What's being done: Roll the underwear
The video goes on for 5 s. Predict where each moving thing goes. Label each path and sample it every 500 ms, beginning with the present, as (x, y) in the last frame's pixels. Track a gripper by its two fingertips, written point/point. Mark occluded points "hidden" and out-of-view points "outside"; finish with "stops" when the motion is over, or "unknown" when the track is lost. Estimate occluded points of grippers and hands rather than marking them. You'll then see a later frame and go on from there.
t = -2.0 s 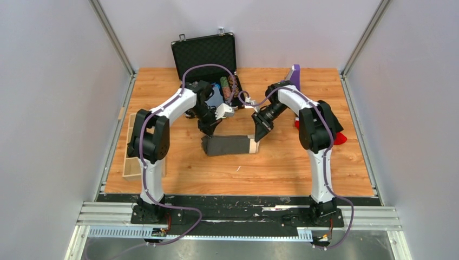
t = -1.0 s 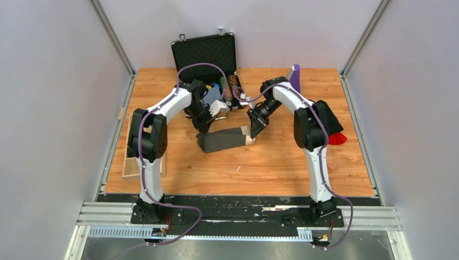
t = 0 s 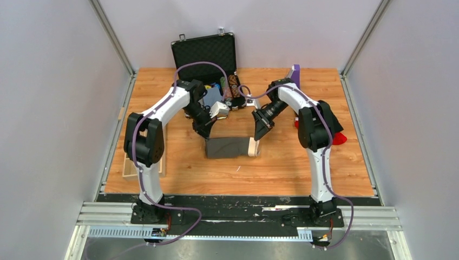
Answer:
robot's left gripper: (208, 140)/(208, 140) (208, 141)/(208, 141) (210, 139)/(210, 139) (209, 140)/(209, 140) (208, 140)/(209, 142) (203, 124)/(206, 130) (213, 131)/(214, 131) (217, 140)/(217, 140) (211, 148)/(211, 148) (208, 145)/(209, 145) (204, 117)/(210, 120)
robot's right gripper: (256, 140)/(257, 140) (257, 146)/(257, 146) (257, 145)/(258, 146) (257, 145)/(257, 146) (256, 145)/(257, 145) (256, 135)/(261, 134) (253, 137)/(255, 135) (248, 148)/(249, 147) (252, 155)/(252, 154) (252, 152)/(253, 150) (244, 141)/(244, 132)

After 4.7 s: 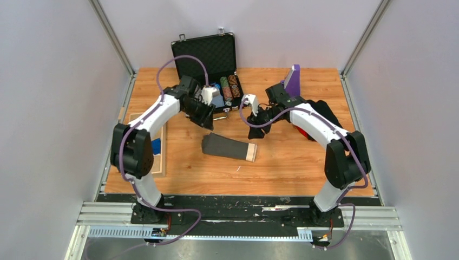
robot's left gripper: (208, 126)/(213, 129) (197, 126)/(204, 129) (200, 147)/(206, 147) (204, 154)/(204, 154) (208, 147)/(208, 147) (216, 136)/(216, 136) (225, 130)/(225, 130) (206, 108)/(214, 114) (217, 161)/(212, 174) (226, 169)/(219, 177) (231, 167)/(225, 172)
robot's right gripper: (249, 138)/(251, 132) (242, 148)/(238, 138) (248, 141)/(246, 133) (252, 138)/(252, 137) (251, 148)/(251, 147) (251, 167)/(251, 166) (246, 168)/(246, 168) (260, 152)/(262, 137) (254, 175)/(251, 161) (251, 180)/(246, 168) (248, 180)/(243, 170)

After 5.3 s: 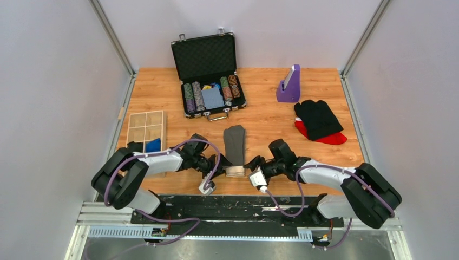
robot's left gripper: (232, 166)/(225, 172) (230, 169)/(225, 173) (232, 172)/(228, 175) (235, 169)/(230, 174) (234, 165)/(228, 171) (234, 165)/(228, 171) (235, 166)/(231, 170) (236, 165)/(232, 171) (237, 166)/(234, 171) stops
robot's right gripper: (247, 178)/(243, 168) (245, 177)/(241, 169) (244, 176)/(240, 171) (242, 171)/(241, 169) (243, 170)/(242, 168) (243, 166)/(243, 164) (243, 167)/(243, 165) (243, 167)/(243, 166) (243, 167)/(243, 166) (243, 168)/(243, 166) (246, 174)/(243, 158)

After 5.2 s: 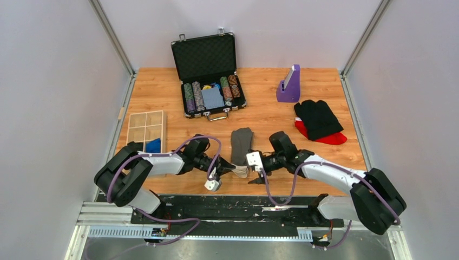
gray underwear with beige waistband: (242, 152) (242, 151) (242, 150) (242, 149) (242, 149) (242, 153) (241, 156) (240, 158) (240, 161) (241, 164) (240, 166)
robot's right gripper: (248, 182)/(243, 164) (246, 181)/(243, 163) (244, 179)/(243, 165) (243, 173)/(243, 163) (243, 170)/(243, 167) (244, 167)/(244, 164) (242, 174)/(242, 172) (244, 168)/(245, 166) (242, 170)/(242, 168) (243, 177)/(244, 176) (243, 179)/(244, 179)

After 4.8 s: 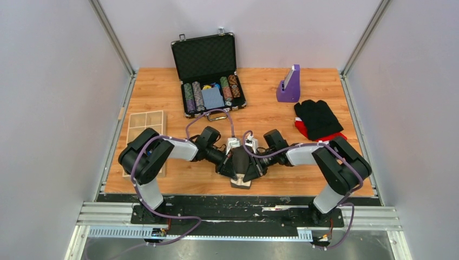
robot's left gripper: (236, 178)/(236, 178) (233, 176)/(234, 178) (234, 167)/(233, 179) (235, 179)/(231, 189) (233, 178)/(231, 182) (230, 180)/(230, 180) (230, 180)/(230, 180) (231, 182)/(231, 182) (231, 181)/(231, 181) (231, 177)/(231, 177) (230, 169)/(230, 169)
robot's right gripper: (243, 180)/(244, 179) (242, 179)/(243, 180) (238, 177)/(239, 178) (239, 176)/(239, 177) (239, 175)/(239, 176) (244, 160)/(247, 161) (252, 189)/(250, 173) (246, 191)/(244, 175) (243, 190)/(241, 177) (240, 179)/(240, 177) (238, 176)/(238, 174)

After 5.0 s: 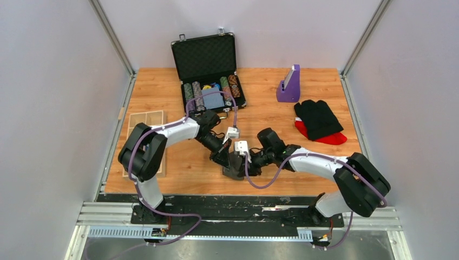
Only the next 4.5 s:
gray underwear with beige waistband: (235, 166) (231, 170) (229, 171) (227, 170) stops
robot's left gripper: (230, 168)/(230, 168) (226, 176)/(226, 176) (224, 174)/(224, 174) (220, 175)/(222, 175) (196, 139)/(204, 139) (217, 171)/(214, 184) (226, 179)/(220, 188) (220, 176)/(216, 184) (220, 172)/(217, 183) (221, 179)/(218, 189)
robot's right gripper: (238, 176)/(238, 174) (236, 180)/(236, 179) (233, 178)/(233, 176) (232, 179)/(232, 178) (229, 178)/(229, 178) stops

